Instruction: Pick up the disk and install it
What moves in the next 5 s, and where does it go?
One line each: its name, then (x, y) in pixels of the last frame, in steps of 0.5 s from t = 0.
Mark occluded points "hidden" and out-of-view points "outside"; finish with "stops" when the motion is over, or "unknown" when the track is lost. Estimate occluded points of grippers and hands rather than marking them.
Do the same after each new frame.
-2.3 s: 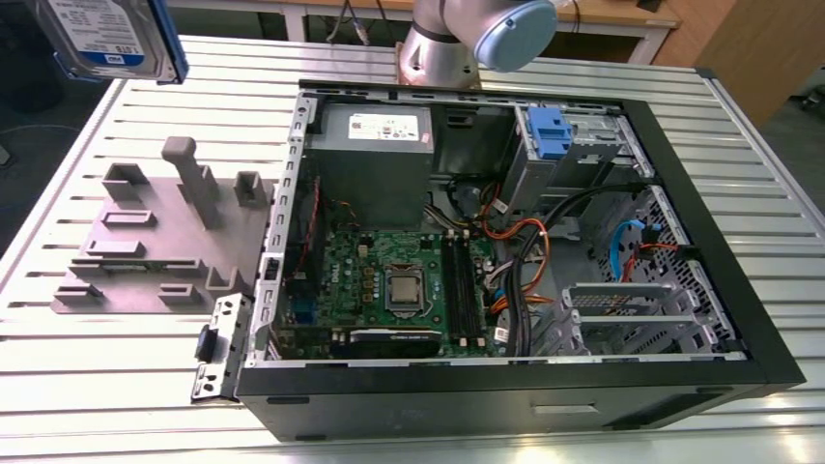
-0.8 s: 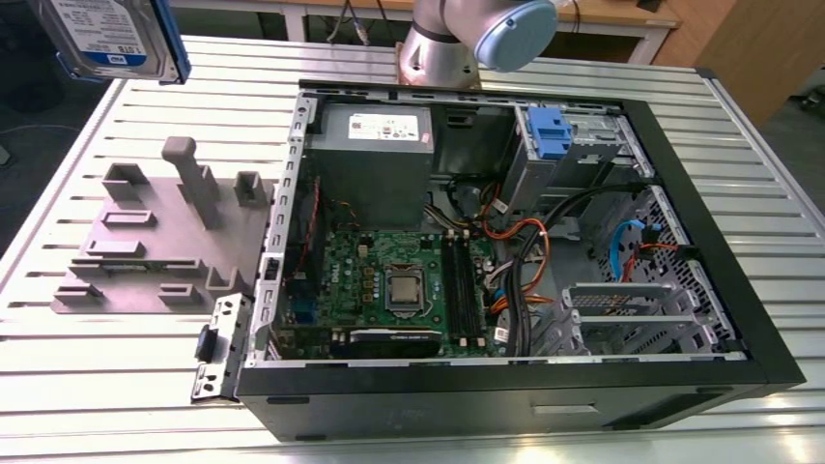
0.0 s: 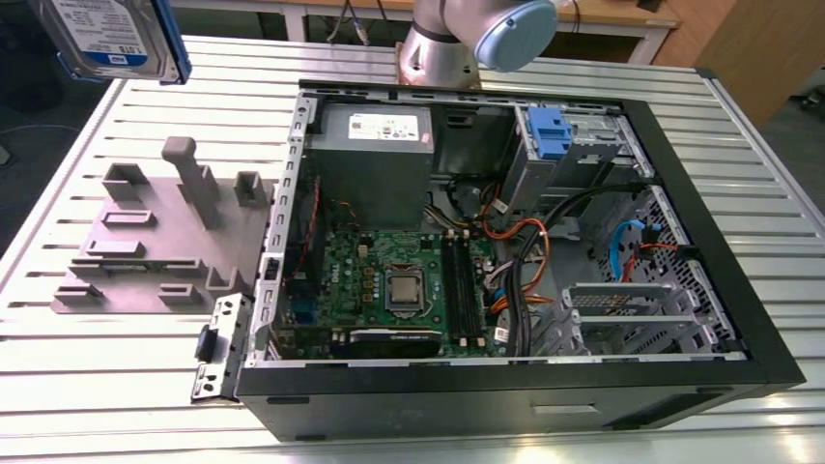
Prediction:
hard drive in blue caddy: (111, 32) (111, 33) (111, 35) (112, 36) (112, 37) (118, 38) (126, 39) (129, 39) stops

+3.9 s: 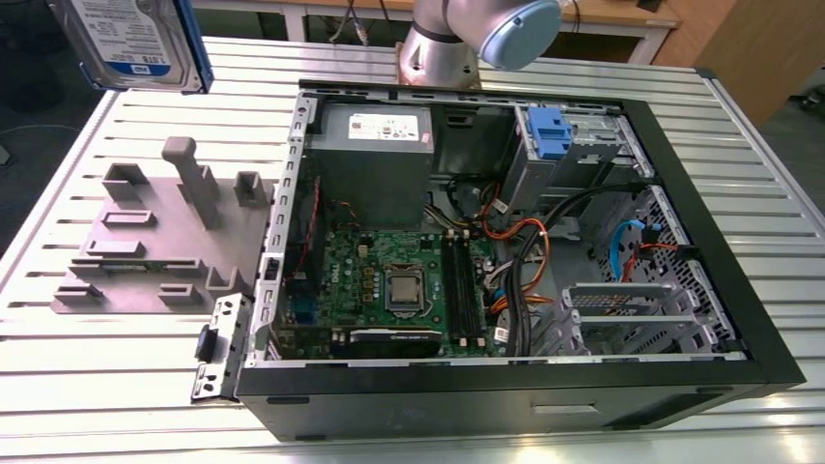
hard drive in blue caddy: (130, 39) (132, 39) (134, 39) (135, 39) (137, 39) (138, 39) (140, 39) (142, 39) (145, 39) stops

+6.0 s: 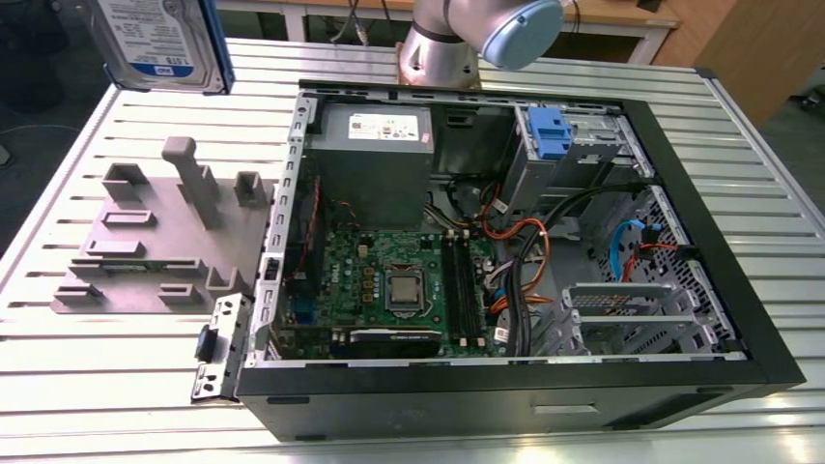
hard drive in blue caddy: (155, 40) (157, 40) (160, 40) (161, 40) (162, 41) (163, 41) (165, 42) (166, 42) (168, 43) stops

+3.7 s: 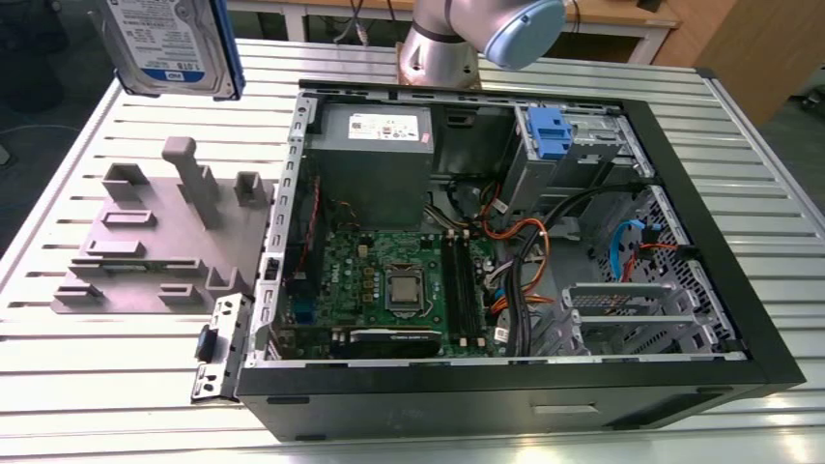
hard drive in blue caddy: (166, 43) (169, 43) (172, 43) (175, 43) (178, 43) (180, 43) (183, 43) (185, 43) (189, 43) (193, 43) (197, 44)

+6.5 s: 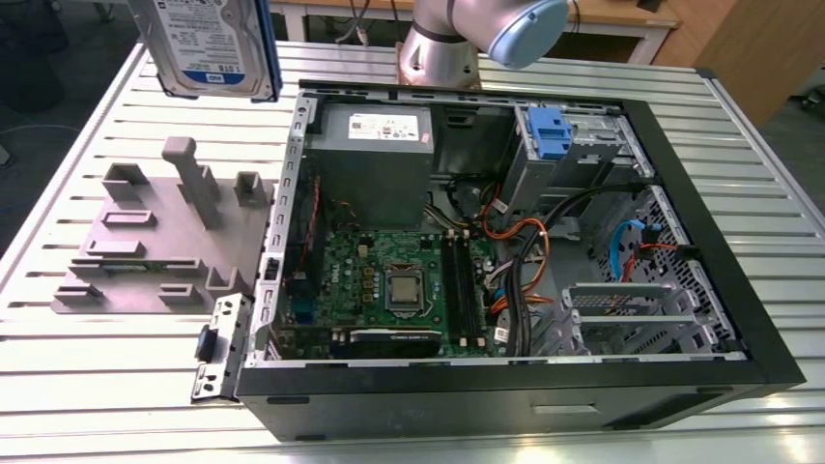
hard drive in blue caddy: (206, 44) (209, 44) (212, 44) (214, 44) (217, 44) (220, 44) stops

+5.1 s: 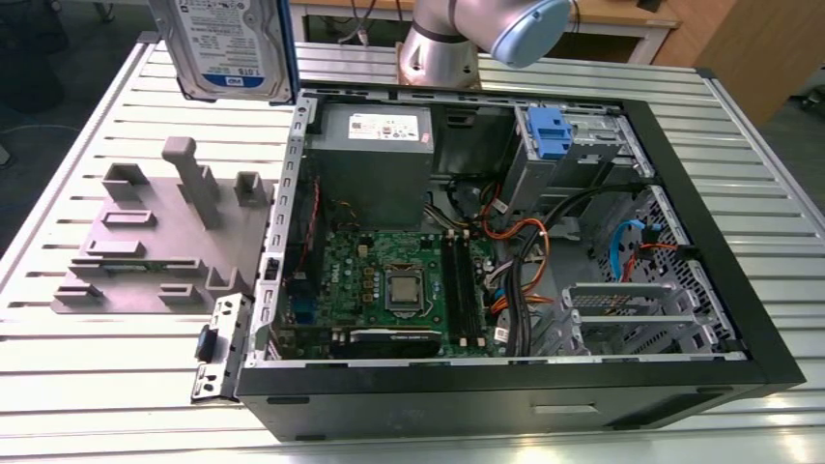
hard drive in blue caddy: (226, 45) (223, 49) (228, 51) (239, 52) (241, 52) (244, 52) (246, 52) (251, 52) (256, 52) (261, 52) (266, 52)

